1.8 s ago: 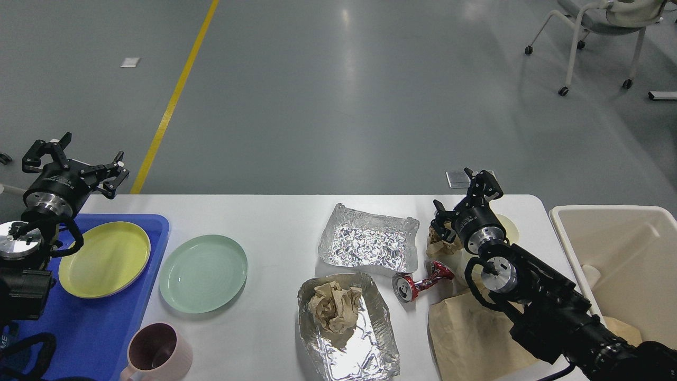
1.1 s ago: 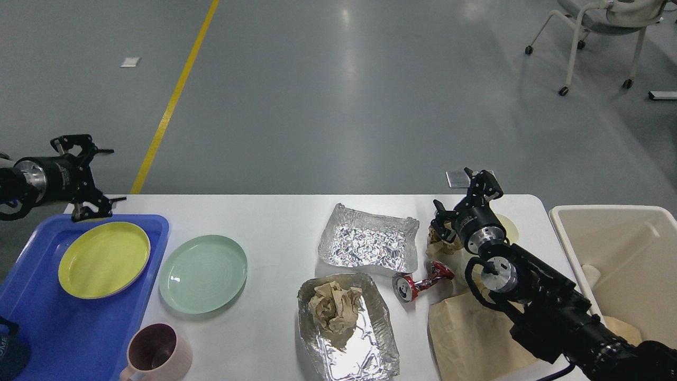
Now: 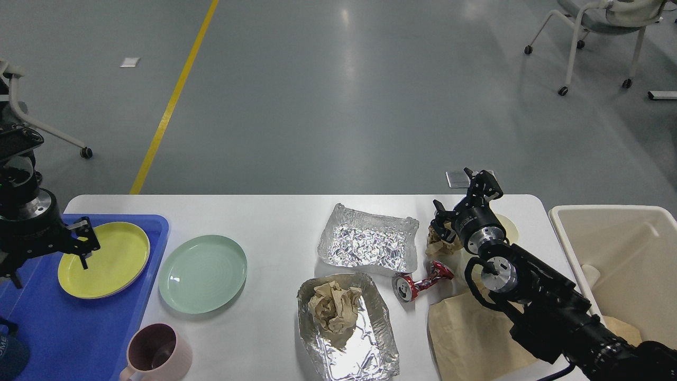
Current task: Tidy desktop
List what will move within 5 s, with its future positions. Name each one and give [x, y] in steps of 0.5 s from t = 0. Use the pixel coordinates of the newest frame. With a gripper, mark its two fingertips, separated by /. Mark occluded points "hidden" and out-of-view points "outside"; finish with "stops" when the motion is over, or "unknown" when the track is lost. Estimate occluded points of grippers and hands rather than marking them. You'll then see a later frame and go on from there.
pink mug: [158, 353] [158, 353] [158, 353] [158, 353] [158, 353] [158, 353] [158, 353] [168, 342] [198, 310] [152, 258] [90, 290]
robot's left gripper: [90, 264]/[32, 282] [151, 231]/[107, 253] [151, 305]/[99, 316] [140, 335]/[85, 343] [143, 354]/[89, 360] [145, 349]/[97, 353] [137, 351]/[111, 352] [148, 355]/[137, 356] [170, 337]/[170, 337] [141, 248]/[141, 248] [56, 303]/[56, 303]

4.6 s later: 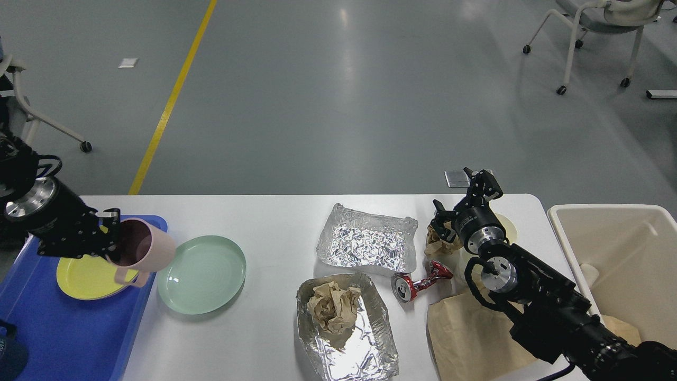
pink mug: [141, 248] [78, 300] [68, 329] [67, 333] stops
robot's left gripper: [121, 253]/[121, 253] [47, 312]/[47, 312] [37, 342]/[37, 342] [42, 346]/[34, 351] [51, 339]/[14, 359] [40, 289]/outside [128, 267]/[88, 280] [184, 287]/[153, 298] [184, 305]/[153, 317] [182, 300]/[154, 311] [184, 305]/[167, 313]

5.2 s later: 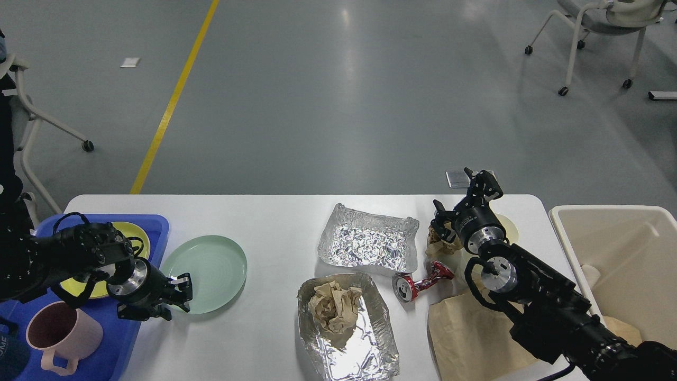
pale green plate: [203, 274] [199, 265] [197, 246] [174, 226] [98, 224] [82, 243] [88, 249] [97, 254] [104, 258] stops
robot's left gripper: [183, 308]/[169, 314] [169, 316]/[169, 316] [169, 290]/[169, 290] [118, 235]/[118, 235] [39, 255]/[39, 255] [25, 271]/[25, 271] [47, 274]/[44, 276] [71, 244]/[33, 275] [75, 241]/[38, 274] [58, 159]/[59, 200] outside/[21, 125]

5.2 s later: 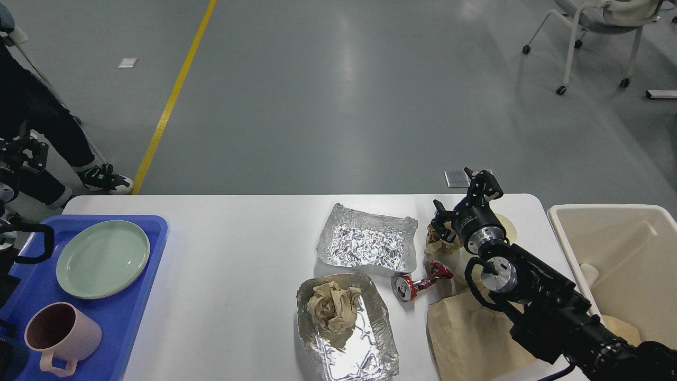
robot's left gripper: outside/[26, 118] outside/[54, 113] [22, 94]/[76, 117] [57, 136]/[105, 156] [98, 144]/[141, 166] [93, 143]/[137, 164] stops
robot's right gripper: [467, 170]/[439, 199] [467, 170]/[439, 199] [467, 170]/[439, 199] [467, 170]/[439, 199] [467, 170]/[439, 199] [467, 170]/[439, 199] [467, 170]/[439, 199] [466, 170]/[438, 199] [464, 170]/[437, 199] [479, 158]/[450, 187] [493, 160]/[463, 189]

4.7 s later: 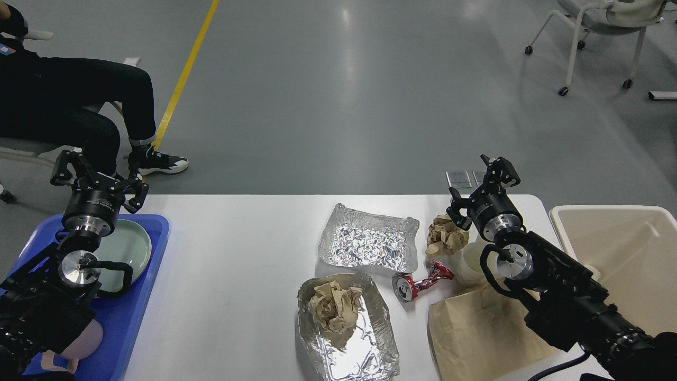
white paper cup with line pattern: [475, 266] [475, 266] [475, 266] [480, 269] [549, 316] [544, 317] [535, 319] stops
flat brown paper bag: [494, 328] [494, 328] [494, 328] [497, 331] [540, 371] stops
robot's right gripper: [482, 157]/[453, 186] [500, 156]/[469, 184] [508, 147]/[481, 178] [447, 193]/[457, 227] [445, 243]/[480, 258] [421, 227]/[459, 241] [438, 211]/[482, 219] [466, 199]/[508, 215] [509, 214]/[549, 230] [508, 223]/[545, 239] [513, 241]/[513, 241]

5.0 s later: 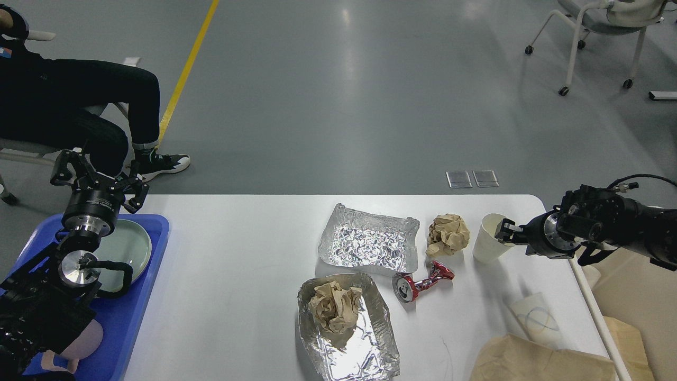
plain white paper cup: [494, 238] [497, 235] [518, 140] [600, 151] [647, 257] [597, 289] hidden hidden hidden hidden hidden
robot's right gripper: [514, 241]/[514, 241] [518, 231]/[518, 231] [545, 140]/[545, 140] [630, 149]/[630, 149] outside [626, 226]/[669, 252] [481, 178]/[524, 191] [473, 251]/[524, 262] [563, 336]/[621, 351] [572, 346]/[630, 365] [573, 355]/[629, 375]

